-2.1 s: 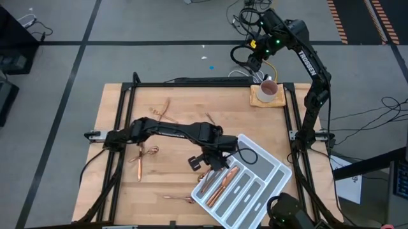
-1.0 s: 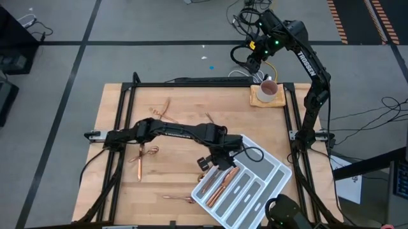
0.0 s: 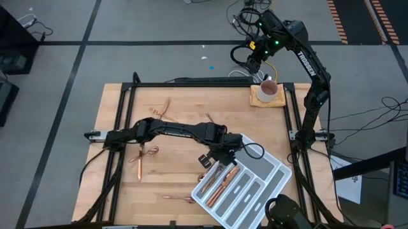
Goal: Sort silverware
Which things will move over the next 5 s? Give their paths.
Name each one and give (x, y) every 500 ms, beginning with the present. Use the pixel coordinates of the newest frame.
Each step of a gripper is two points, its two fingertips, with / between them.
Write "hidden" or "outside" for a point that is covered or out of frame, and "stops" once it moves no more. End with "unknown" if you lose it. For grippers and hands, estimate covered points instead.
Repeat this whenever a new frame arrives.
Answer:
robot's left gripper: (222, 156)/(221, 157) (220, 157)/(218, 159) (224, 147)/(219, 152) (203, 125)/(202, 130) (210, 131)/(208, 136) (212, 101)/(210, 107) (205, 75)/(204, 80) (228, 48)/(227, 55) (191, 20)/(192, 26) (191, 61)/(193, 65) (184, 82)/(187, 85)
robot's right gripper: (244, 66)/(247, 61) (244, 66)/(247, 61) (244, 66)/(247, 61) (245, 67)/(249, 62) (247, 66)/(250, 61) (255, 70)/(254, 64) (281, 102)/(274, 94) (265, 111)/(260, 107) (300, 100)/(297, 91) (280, 113)/(276, 109) (274, 112)/(271, 108)

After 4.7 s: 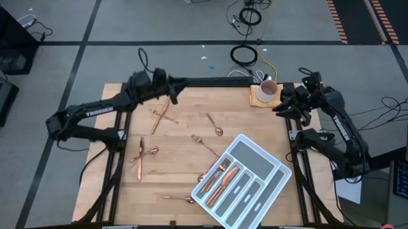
robot's left gripper: (187, 78)/(189, 81) (186, 85)/(189, 88) (188, 88)/(191, 91) (189, 89)/(192, 92) (190, 90)/(192, 94) (190, 91)/(192, 94) (192, 98)/(194, 101) (195, 111)/(197, 115) (202, 124)/(201, 129) (197, 126)/(193, 134) (202, 137)/(197, 145)
robot's right gripper: (275, 113)/(272, 110) (274, 116)/(271, 113) (267, 126)/(263, 124) (241, 119)/(237, 114) (212, 119)/(211, 114) (228, 122)/(226, 118) (264, 123)/(263, 120) (266, 123)/(265, 121) (261, 128)/(259, 126) (260, 132)/(258, 129) (259, 136)/(256, 133)

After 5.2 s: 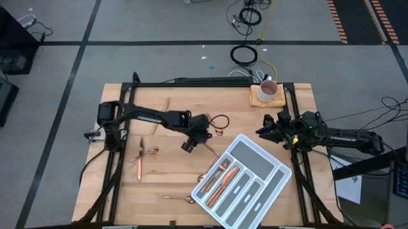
copper fork: (205, 144) (205, 144) (204, 144) (202, 144) (194, 138) (189, 140) (185, 138) (184, 132) (187, 131) (191, 130) (193, 130)
robot's left gripper: (205, 135)/(201, 142) (203, 138)/(199, 145) (201, 134)/(199, 139) (192, 136)/(191, 136) (186, 127)/(186, 127) (180, 127)/(180, 127) (178, 125)/(178, 125) (172, 119)/(172, 119) (176, 124)/(176, 124) (182, 122)/(182, 123) (184, 123)/(184, 124)
robot's right gripper: (259, 136)/(256, 133) (259, 138)/(256, 135) (258, 139)/(255, 136) (258, 139)/(255, 136) (254, 136)/(252, 133) (242, 131)/(242, 127) (215, 137)/(216, 133) (201, 138)/(203, 134) (197, 135)/(198, 131) (196, 136)/(198, 132) (202, 135)/(202, 135)

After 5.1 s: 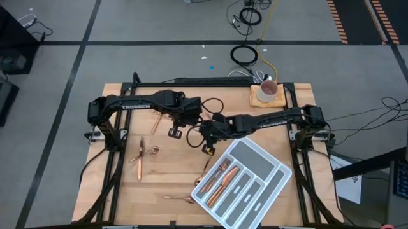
copper fork: (194, 130) (194, 130) (194, 130) (195, 132) (199, 135) (217, 140) (224, 145) (218, 151) (211, 157) (209, 155) (209, 155)
robot's left gripper: (186, 123)/(185, 123) (186, 115)/(185, 117) (182, 115)/(181, 118) (182, 110)/(181, 112) (193, 90)/(193, 93) (180, 66)/(181, 68) (180, 70)/(182, 72) (182, 91)/(182, 93) (197, 114)/(197, 116) (198, 137)/(197, 139) (204, 132)/(204, 134)
robot's right gripper: (203, 136)/(203, 136) (201, 137)/(201, 137) (200, 136)/(200, 136) (202, 144)/(202, 144) (202, 145)/(202, 145) (222, 154)/(222, 154) (211, 170)/(211, 170) (204, 178)/(204, 178) (202, 174)/(202, 174) (200, 168)/(200, 168) (200, 168)/(200, 168)

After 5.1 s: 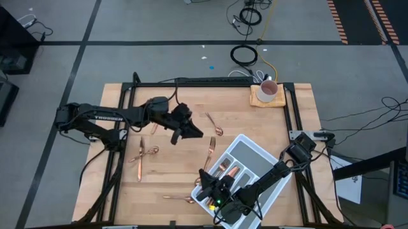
copper fork: (209, 155) (207, 156) (206, 157) (205, 158) (205, 158) (206, 158) (204, 156) (204, 168) (212, 177) stops
robot's left gripper: (203, 135)/(203, 136) (203, 148)/(199, 152) (208, 138)/(204, 143) (208, 143)/(204, 148) (209, 144)/(209, 145) (209, 143)/(209, 143) (209, 133)/(209, 133) (209, 151)/(209, 151) (224, 160)/(224, 160) (226, 162)/(226, 163) (226, 158)/(224, 161)
robot's right gripper: (200, 169)/(200, 169) (199, 170)/(199, 170) (198, 171)/(198, 171) (198, 171)/(198, 171) (197, 172)/(197, 172) (198, 172)/(198, 172) (200, 180)/(205, 177) (215, 206)/(218, 201) stops

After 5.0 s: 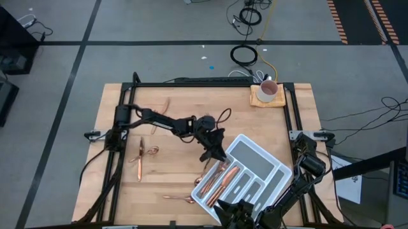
robot's left gripper: (226, 158)/(224, 161) (212, 112)/(210, 117) (176, 92)/(178, 95) (164, 94)/(167, 97) (165, 97)/(168, 99) (166, 101)/(170, 104) (163, 105)/(166, 109) (162, 109)/(166, 113) (164, 107)/(168, 111) (162, 108)/(166, 112) (162, 114)/(164, 115)
robot's right gripper: (214, 205)/(217, 200) (213, 204)/(217, 198) (210, 198)/(215, 193) (209, 196)/(214, 191) stops

